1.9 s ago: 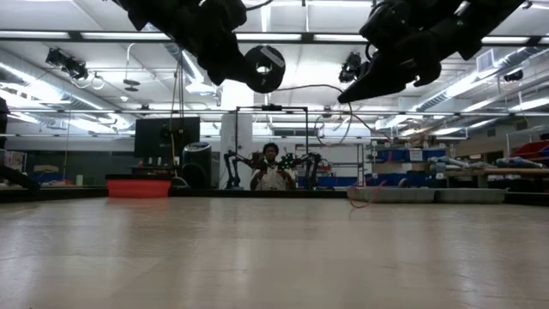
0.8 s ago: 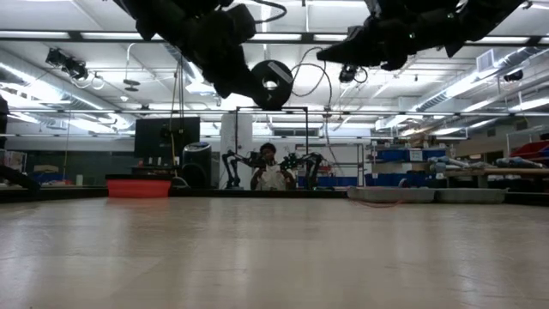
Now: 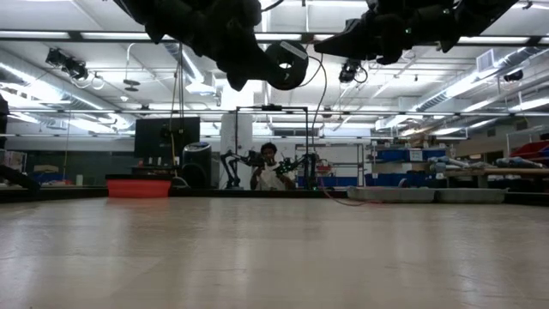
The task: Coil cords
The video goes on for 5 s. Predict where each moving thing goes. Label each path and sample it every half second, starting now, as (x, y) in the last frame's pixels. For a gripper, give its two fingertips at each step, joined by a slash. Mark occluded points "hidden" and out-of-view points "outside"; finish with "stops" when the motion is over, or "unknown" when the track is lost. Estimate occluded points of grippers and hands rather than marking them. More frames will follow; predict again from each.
black spool: (286, 65) (294, 58) (303, 50) (310, 39) (314, 17) (317, 2) (317, 1) (317, 5) stops
red cord: (317, 123) (315, 127) (312, 132) (310, 133) (306, 122) (311, 118) (325, 137) (297, 135) (316, 136) (301, 139) (295, 139)
robot's left gripper: (285, 77)/(285, 77) (286, 75)/(286, 75) (289, 69)/(289, 69) (312, 52)/(312, 51) (318, 27)/(318, 27) (323, 13)/(323, 13) (325, 8)/(325, 7) (324, 19)/(324, 19) (324, 23)/(324, 23) stops
robot's right gripper: (316, 47)/(316, 47) (316, 49)/(316, 49) (306, 46)/(306, 46) (307, 33)/(307, 33) (296, 32)/(296, 32) (300, 47)/(297, 48) (305, 64)/(302, 66) (313, 102)/(312, 105) (322, 110)/(320, 110) (328, 105)/(326, 108) (321, 90)/(318, 98)

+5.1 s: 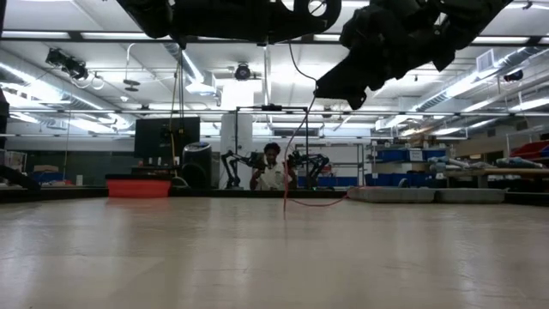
black spool: (317, 9) (317, 9) (317, 14) (317, 22) (304, 74) (305, 72) (305, 41) (302, 28) (304, 13) (305, 0) hidden
red cord: (295, 139) (304, 138) (320, 142) (338, 148) (349, 146) (349, 133) (341, 127) (319, 132) (322, 126) (323, 120) (324, 119)
robot's left gripper: (324, 25)/(324, 25) (324, 25)/(324, 25) (324, 25)/(324, 25) (323, 30)/(323, 30) (306, 86)/(306, 86) (304, 87)/(304, 86) (297, 52)/(296, 52) (296, 38)/(295, 37) (303, 14)/(302, 13) outside outside
robot's right gripper: (319, 86)/(316, 94) (312, 89)/(312, 95) (313, 94)/(313, 94) (328, 116)/(328, 116) (347, 89)/(347, 89) (341, 56)/(341, 56) (316, 30)/(316, 30) (288, 26)/(288, 26) (292, 23)/(290, 24) (298, 48)/(297, 48) (307, 72)/(306, 73)

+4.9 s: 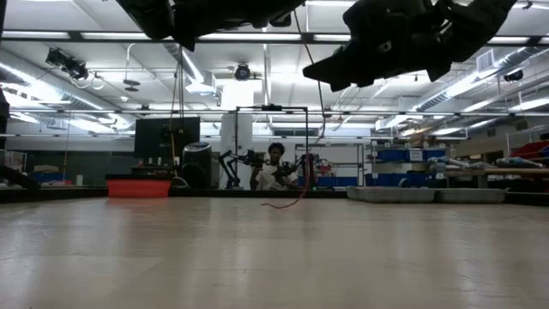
black spool: hidden hidden (314, 0) (311, 28) (304, 64) (301, 59) (299, 30) (290, 5) (291, 4) (296, 9) (305, 5)
red cord: (323, 118) (327, 120) (331, 123) (354, 132) (376, 116) (368, 100) (338, 98) (306, 104) (325, 88) (329, 83) (329, 80)
robot's left gripper: outside outside outside (318, 44)/(318, 44) (304, 82)/(304, 81) (301, 85)/(301, 85) (294, 37)/(294, 36) outside (291, 2)/(290, 2) (299, 23)/(299, 23) (310, 29)/(309, 29)
robot's right gripper: (306, 70)/(305, 71) (312, 83)/(310, 84) (314, 94)/(314, 94) (334, 99)/(334, 99) (348, 62)/(348, 62) (333, 25)/(333, 25) (303, 6)/(303, 6) (277, 19)/(276, 19) (276, 14)/(274, 16) (283, 18)/(281, 21) (289, 39)/(286, 41)

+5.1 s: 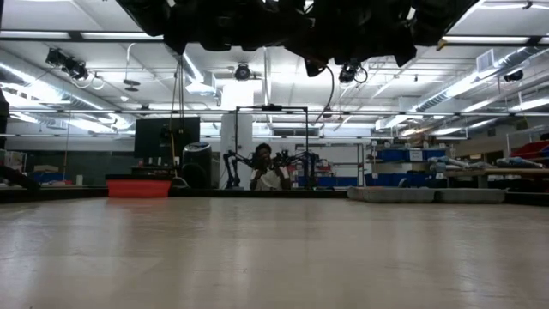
black spool: (306, 4) (309, 2) (311, 0) (311, 0) (311, 0) (308, 9) (306, 36) (304, 55) (303, 40) (301, 25) (300, 12)
red cord: (329, 79) (324, 73) (320, 69) (320, 69) (319, 67) (321, 61) (333, 77) (341, 86) (330, 62) (319, 39) (310, 19)
robot's left gripper: (311, 25)/(311, 25) (316, 7)/(315, 7) (315, 8)/(315, 8) (315, 8)/(315, 8) (316, 8)/(316, 8) outside (321, 13)/(321, 12) (306, 74)/(306, 73) (292, 94)/(292, 94) (296, 50)/(295, 49) (293, 9)/(293, 8)
robot's right gripper: (289, 41)/(287, 43) (300, 68)/(297, 71) (308, 86)/(305, 88) (309, 88)/(308, 89) (305, 84)/(305, 84) (310, 92)/(310, 92) (339, 123)/(339, 123) (354, 101)/(354, 101) (341, 62)/(341, 62) (322, 23)/(322, 23) (300, 4)/(300, 4)

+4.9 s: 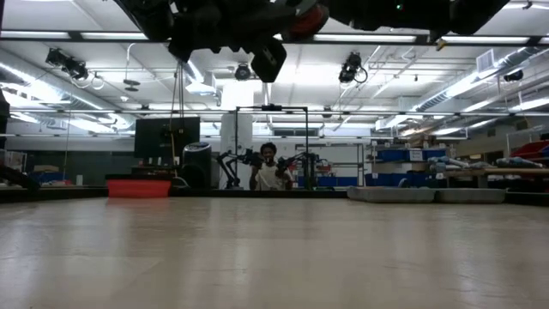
black spool: (300, 13) (297, 9) (299, 8) (307, 8) (307, 4) (309, 5) (309, 9) (309, 14) (308, 29) (307, 41) (306, 46)
red cord: (311, 20) (307, 15) (305, 20) (296, 44) (303, 35) (312, 45) (313, 51) (310, 55) (312, 62) (317, 54) (323, 33)
robot's left gripper: (295, 15)/(295, 14) (293, 8)/(293, 7) (301, 19)/(300, 18) (310, 22)/(310, 22) (313, 18)/(313, 17) (313, 17)/(312, 17) (312, 22)/(312, 22) (313, 29)/(313, 29) (313, 39)/(313, 39) (308, 68)/(308, 67) (308, 69)/(307, 69)
robot's right gripper: (306, 1)/(306, 1) (283, 9)/(283, 9) (282, 22)/(282, 22) (287, 48)/(286, 48) (293, 60)/(292, 61) (311, 100)/(310, 101) (330, 93)/(329, 93) (322, 78)/(320, 80) (319, 80)/(319, 81) (333, 74)/(333, 74) (334, 23)/(334, 23)

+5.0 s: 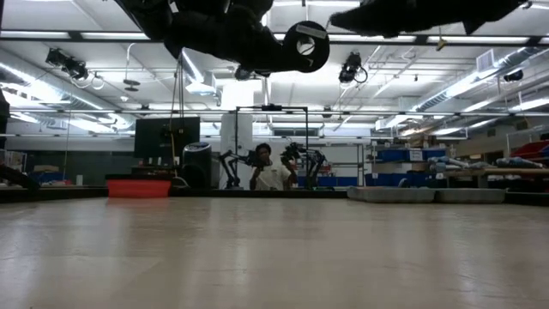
black spool: (306, 46) (306, 46) (303, 47) (303, 48) (297, 66) (295, 75) (296, 75) (299, 75) (301, 78) (309, 97) (304, 105)
red cord: (323, 33) (304, 26) (292, 24) (284, 24) (281, 41) (280, 48) (282, 48) (285, 47) (290, 48) (299, 67) (307, 75)
robot's left gripper: (308, 69)/(307, 69) (308, 65)/(308, 65) (305, 67)/(304, 67) (306, 61)/(305, 61) (302, 68)/(302, 67) (294, 97)/(294, 97) (296, 93)/(296, 93) (299, 90)/(299, 90) (297, 94)/(296, 92) (288, 65)/(288, 62) (294, 71)/(294, 69)
robot's right gripper: (334, 23)/(334, 23) (299, 20)/(298, 20) (286, 21)/(285, 21) (287, 19)/(286, 20) (301, 19)/(300, 20) (304, 46)/(302, 49) (299, 63)/(297, 67) (300, 67)/(300, 67) (303, 72)/(303, 72) (311, 83)/(311, 83) (306, 95)/(306, 95)

